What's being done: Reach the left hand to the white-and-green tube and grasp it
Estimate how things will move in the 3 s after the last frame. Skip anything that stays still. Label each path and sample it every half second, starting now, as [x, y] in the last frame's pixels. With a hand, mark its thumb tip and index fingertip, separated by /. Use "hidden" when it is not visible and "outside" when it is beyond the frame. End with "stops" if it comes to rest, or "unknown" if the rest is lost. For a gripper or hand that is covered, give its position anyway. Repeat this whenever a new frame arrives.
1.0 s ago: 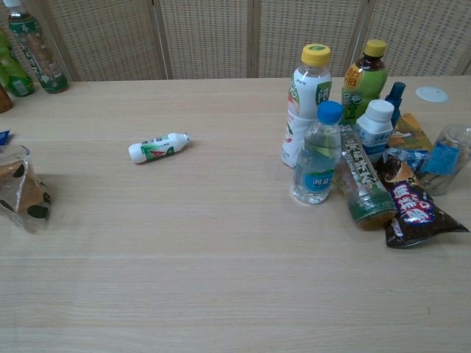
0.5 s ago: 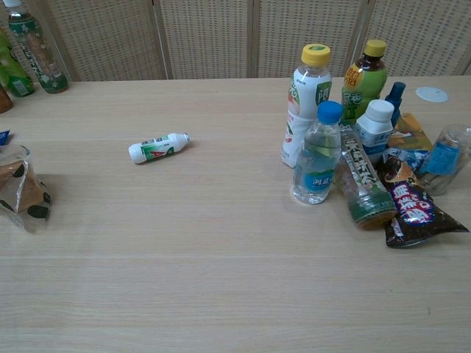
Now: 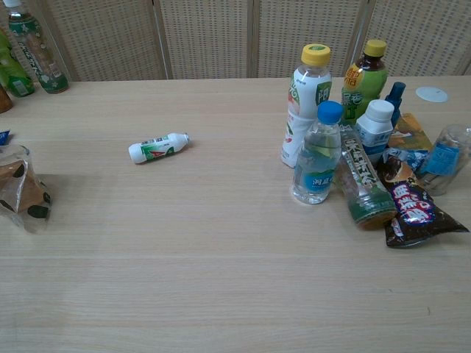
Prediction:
white-and-green tube: [159, 148] [159, 148] [159, 148] [159, 149] [153, 137] [104, 61] hidden
left hand: outside [108, 145]/[111, 87] [143, 161]/[144, 108] [165, 159]/[164, 130] [162, 140]/[159, 124] [114, 65]/[110, 44] outside

